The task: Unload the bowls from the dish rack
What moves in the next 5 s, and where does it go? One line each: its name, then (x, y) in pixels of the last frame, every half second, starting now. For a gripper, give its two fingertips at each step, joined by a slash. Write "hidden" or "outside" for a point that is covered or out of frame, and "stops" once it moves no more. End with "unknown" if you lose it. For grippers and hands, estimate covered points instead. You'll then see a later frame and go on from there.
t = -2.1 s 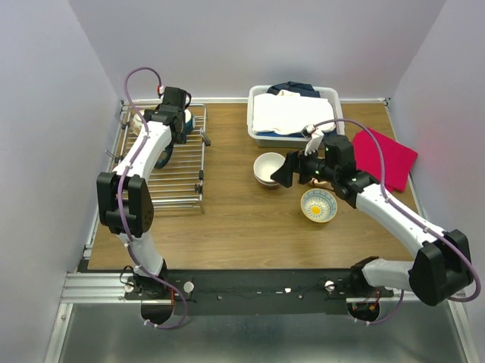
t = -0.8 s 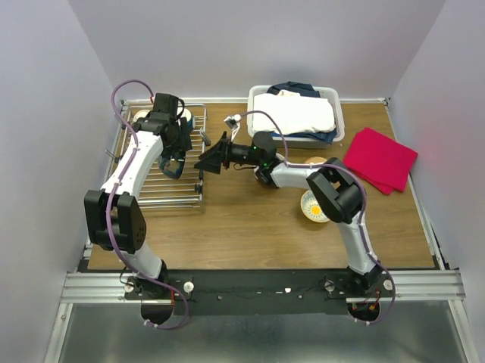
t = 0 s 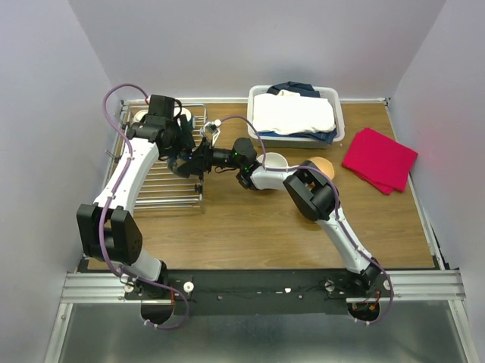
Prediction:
dark blue bowl with beige inside: (179, 163) (183, 157) (201, 156) (237, 160) (268, 166) stops
robot's left gripper: (171, 152)/(192, 146) (171, 147)/(192, 139) (147, 116)/(176, 109) (148, 130)/(176, 125) (151, 134)/(178, 129) (151, 135)/(179, 131) (152, 136)/(180, 132) (153, 137)/(180, 133) (156, 128)/(177, 116) (159, 123)/(177, 111) (161, 127)/(173, 119)
robot's right gripper: (177, 170)/(179, 165) (179, 164)/(179, 164) (196, 173)/(196, 173) (236, 174)/(236, 173) (262, 173)/(262, 172) (265, 182)/(270, 174) (263, 184)/(272, 170) (260, 174)/(277, 155) (262, 178)/(283, 160) stops

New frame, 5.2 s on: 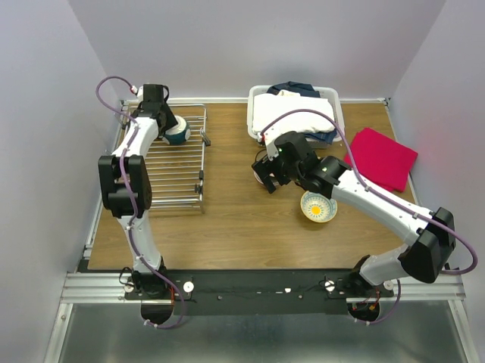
teal and white bowl: (177, 131) (165, 141) (161, 143) (160, 140) (158, 138) (156, 139) (154, 140) (147, 143) (145, 147) (149, 151) (162, 156)
robot's left gripper: (158, 131)/(171, 125) (144, 155)/(158, 150) (132, 163)/(152, 157) (142, 138)/(167, 139) (157, 133)/(178, 139) (155, 136)/(174, 144) (153, 137)/(169, 144) (149, 139)/(165, 146) (140, 143)/(158, 144) (135, 144)/(155, 139) (151, 150)/(170, 142)
robot's right gripper: (264, 180)/(285, 162) (264, 182)/(284, 164) (263, 187)/(282, 168) (264, 188)/(284, 170) (264, 189)/(284, 170) (264, 190)/(284, 172) (265, 194)/(285, 176) (264, 194)/(283, 176) (254, 192)/(272, 174) (237, 189)/(253, 172) (228, 188)/(243, 175)

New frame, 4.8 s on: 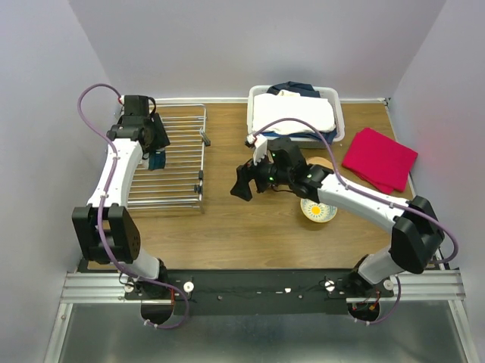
teal and white bowl: (155, 155) (173, 158) (192, 164) (207, 166) (219, 172) (249, 202) (268, 209) (274, 210) stops
robot's left gripper: (144, 150)/(164, 143) (162, 152)/(180, 143) (182, 159)/(197, 149) (196, 162)/(210, 151) (188, 151)/(209, 143) (159, 139)/(186, 133) (151, 143)/(179, 138) (144, 144)/(172, 140) (138, 138)/(165, 138) (138, 117)/(161, 122) (143, 113)/(163, 124)
robot's right gripper: (231, 191)/(247, 176) (220, 184)/(232, 172) (205, 178)/(211, 166) (201, 172)/(201, 170) (213, 184)/(213, 184) (244, 215)/(244, 215) (268, 224)/(268, 224) (262, 227)/(270, 213) (250, 210)/(267, 189) (260, 192)/(280, 174) (265, 189)/(286, 172)

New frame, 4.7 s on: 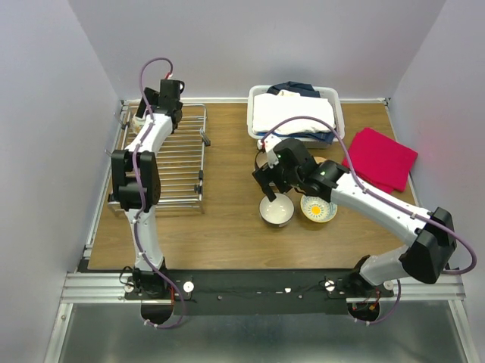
bowl with orange flowers and leaves: (145, 122) (145, 122) (145, 122) (145, 122) (144, 121) (143, 124) (145, 134) (145, 136) (159, 142) (177, 148) (191, 150)
robot's left gripper: (139, 114)/(161, 122) (143, 115)/(162, 126) (143, 117)/(161, 129) (144, 115)/(161, 128) (145, 117)/(161, 128) (144, 120)/(159, 129) (147, 131)/(162, 139) (145, 133)/(163, 138) (155, 134)/(174, 132) (168, 141)/(187, 134) (184, 148)/(202, 140)
robot's right gripper: (264, 190)/(284, 172) (267, 190)/(288, 173) (268, 192)/(288, 175) (267, 195)/(287, 178) (267, 197)/(287, 181) (267, 197)/(287, 181) (266, 196)/(286, 180) (256, 196)/(274, 180) (224, 192)/(235, 175) (197, 174)/(203, 158) (186, 165)/(190, 152)

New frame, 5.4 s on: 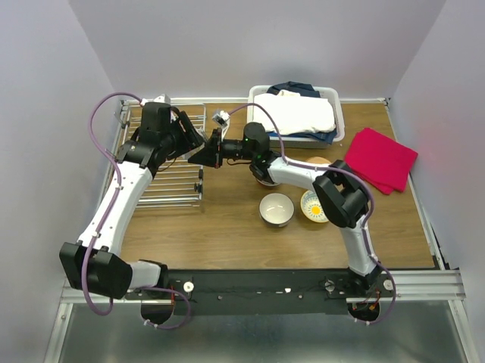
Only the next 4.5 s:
bowl with orange flowers and leaves: (195, 149) (240, 166) (286, 182) (316, 199) (321, 206) stops
robot's left gripper: (187, 147)/(203, 139) (165, 134)/(192, 131) (153, 164)/(180, 162) (150, 162)/(178, 161) (148, 155)/(177, 155) (148, 153)/(177, 154) (142, 153)/(173, 153) (124, 173)/(155, 168) (103, 189)/(136, 182) (106, 197)/(138, 190)
robot's right gripper: (188, 160)/(188, 160) (211, 166)/(212, 166) (277, 192)/(278, 192) (301, 202)/(302, 202) (306, 213)/(307, 213) (302, 217)/(318, 212) (287, 185)/(314, 181) (340, 137)/(368, 147) (383, 157)/(409, 175) (385, 171)/(409, 190)

